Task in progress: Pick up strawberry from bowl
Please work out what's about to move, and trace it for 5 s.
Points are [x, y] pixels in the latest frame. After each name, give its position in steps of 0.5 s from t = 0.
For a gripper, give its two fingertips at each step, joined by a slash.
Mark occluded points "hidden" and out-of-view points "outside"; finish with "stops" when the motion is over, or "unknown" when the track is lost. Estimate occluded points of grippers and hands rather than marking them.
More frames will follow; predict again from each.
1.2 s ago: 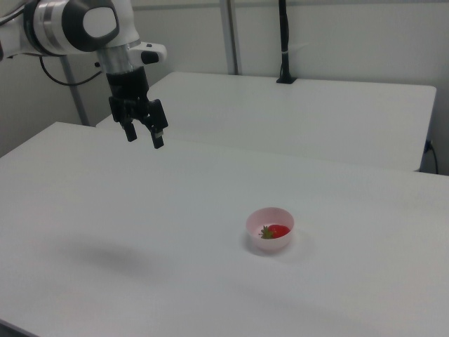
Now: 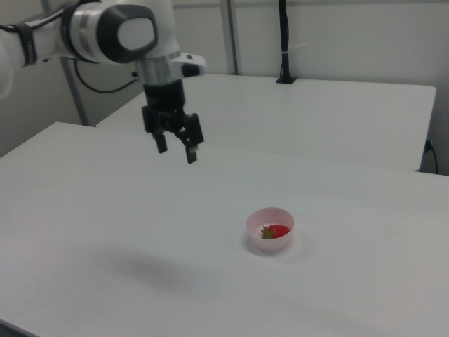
gripper: [191, 161]/[164, 152] [243, 189]/[221, 175] [271, 218]/[256, 202] [278, 227]/[265, 211] [278, 236]/[266, 220] [281, 235]/[269, 220] [280, 239]/[269, 226] [281, 230]/[273, 220] [278, 225]/[268, 214] [279, 235]/[268, 222] [281, 237]/[269, 224]

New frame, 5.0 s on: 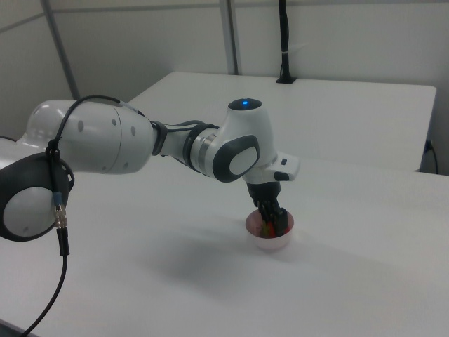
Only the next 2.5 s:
red strawberry: [274, 230] [275, 230] [277, 221] [279, 212] [300, 246] [321, 278]
gripper: [281, 237]/[269, 224] [280, 236]/[271, 227] [280, 228]/[272, 220] [285, 218]/[274, 210] [324, 255]/[308, 248] [338, 253]/[309, 241]

